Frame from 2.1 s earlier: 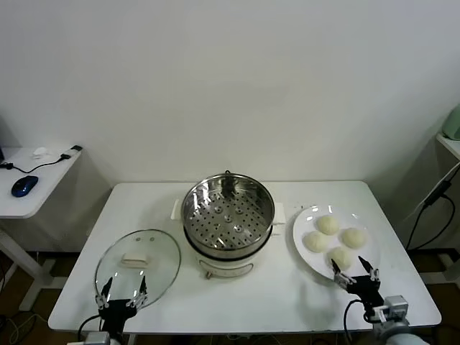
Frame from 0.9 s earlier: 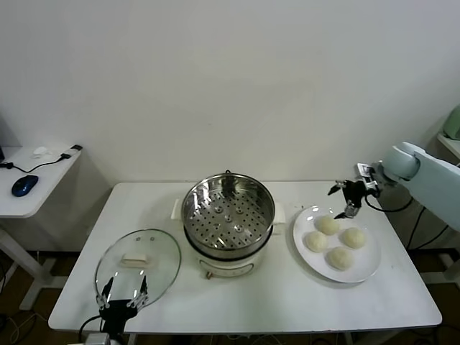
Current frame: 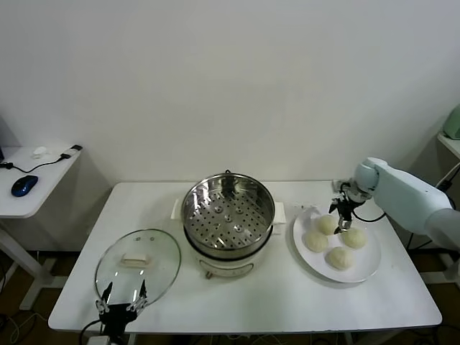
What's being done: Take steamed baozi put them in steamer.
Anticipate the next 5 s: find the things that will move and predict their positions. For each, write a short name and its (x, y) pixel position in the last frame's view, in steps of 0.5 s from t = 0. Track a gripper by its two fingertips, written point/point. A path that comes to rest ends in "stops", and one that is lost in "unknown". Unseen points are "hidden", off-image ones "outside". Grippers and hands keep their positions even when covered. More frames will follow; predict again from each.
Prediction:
white baozi: (328, 225) (326, 223) (312, 187) (285, 187) (257, 192) (231, 198) stops
robot's left gripper: (111, 284)/(143, 281) (111, 285)/(142, 282) (116, 282)/(148, 280) (114, 281)/(147, 279) (115, 282)/(147, 281) (114, 282)/(146, 281) (118, 282)/(150, 280) (120, 279)/(152, 279) (116, 286)/(148, 284) (113, 289)/(146, 287) (113, 290)/(146, 288)
robot's right gripper: (331, 215)/(334, 235) (329, 213)/(332, 230) (299, 167)/(309, 186) (239, 182)/(261, 194) (226, 194)/(247, 201) (218, 193)/(242, 201) (234, 176)/(259, 188) (308, 188)/(324, 211) (324, 221)/(331, 245) (319, 229)/(322, 253) (317, 232)/(319, 251)

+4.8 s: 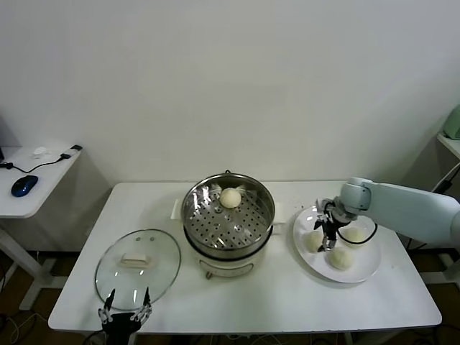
white baozi: (316, 241) (316, 238) (278, 214) (239, 190) (212, 208) (204, 215) stops
robot's left gripper: (114, 291)/(146, 288) (113, 290)/(146, 287) (116, 283)/(149, 281) (119, 278)/(151, 276) (118, 278)/(150, 276) (119, 278)/(151, 276) (120, 275)/(152, 274) (119, 278)/(152, 276) stops
robot's right gripper: (317, 231)/(319, 252) (319, 225)/(321, 243) (292, 177)/(296, 197) (233, 185)/(236, 205) (210, 202)/(212, 222) (210, 199)/(214, 224) (285, 186)/(294, 211) (349, 227)/(359, 254) (350, 243)/(357, 268) (340, 246)/(346, 270) (338, 242)/(343, 262)

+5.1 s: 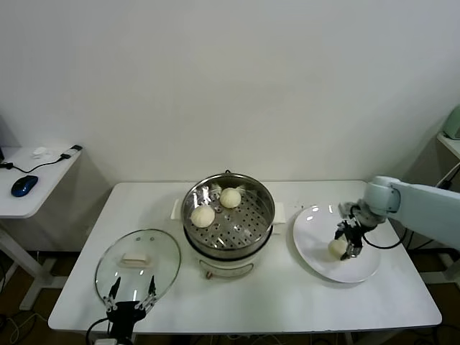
white baozi: (339, 249) (291, 201) (249, 206) (226, 231) (223, 236) stops
white baozi: hidden (354, 238) (354, 238) (354, 238) (354, 238) (354, 238) (354, 238) (354, 238) (354, 238) (351, 235) (304, 198)
robot's right gripper: (335, 235)/(342, 255) (288, 172)/(302, 192) (228, 210)/(251, 221) (214, 234)/(237, 242) (212, 227)/(240, 236) (286, 174)/(308, 193) (351, 197)/(364, 221) (355, 221)/(365, 244) (353, 227)/(361, 249) (352, 225)/(358, 240) (306, 177)/(312, 194)

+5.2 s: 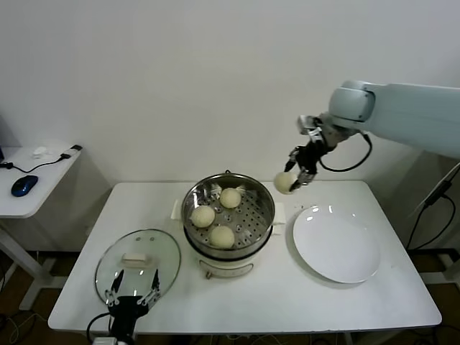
white baozi: (285, 183) (257, 203) (252, 215) stops
robot's left gripper: (122, 272)/(156, 271) (122, 269)/(155, 268) (122, 269)/(155, 267) (121, 266)/(154, 265) (121, 262)/(155, 261) (116, 252)/(150, 251) (100, 247)/(136, 248) (101, 248)/(126, 259) (118, 256)/(131, 269) (124, 250)/(133, 263) (127, 247)/(135, 260)
robot's right gripper: (281, 176)/(286, 193) (256, 197)/(259, 215) (255, 207)/(257, 225) (253, 195)/(257, 219) (262, 141)/(255, 164) (306, 145)/(286, 160) (352, 196)/(327, 201) (363, 240)/(336, 241) (364, 252)/(338, 250) (367, 256)/(340, 254) (368, 258)/(341, 255)

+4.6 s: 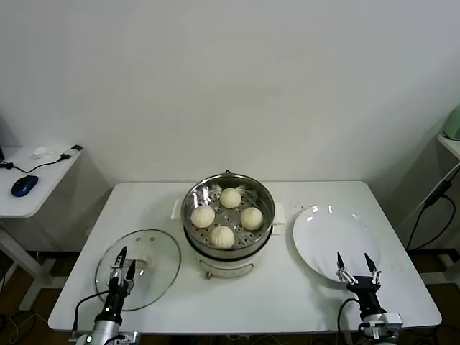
glass lid with white handle: (138, 269) (138, 269) (137, 269) (128, 262) (121, 235) (156, 213) (192, 208) (213, 208) (229, 209) stops
robot's left gripper: (125, 249)/(134, 262) (128, 247)/(135, 259) (132, 251)/(134, 255) (127, 250)/(128, 251) (102, 218)/(104, 219) (144, 191)/(145, 193) (201, 184)/(202, 186) (228, 184)/(229, 186) (225, 187)/(225, 189) (224, 190)/(224, 192) (226, 188)/(228, 198)
robot's right gripper: (368, 256)/(340, 254) (368, 258)/(341, 256) (368, 257)/(341, 255) (368, 253)/(340, 251) (369, 247)/(340, 245) (362, 245)/(333, 245) (360, 247)/(331, 247) (361, 250)/(332, 249) (362, 249)/(333, 248) (362, 248)/(333, 248) (360, 245)/(331, 246)

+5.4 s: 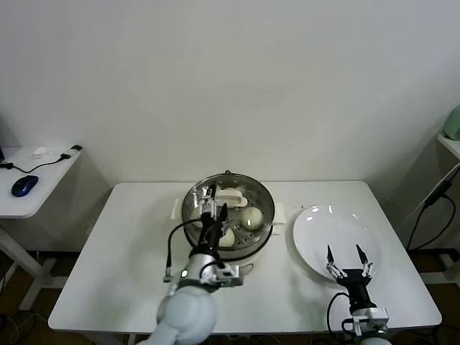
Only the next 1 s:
robot's left gripper: (216, 185)/(226, 205) (147, 188)/(177, 201) (118, 229)/(149, 232)

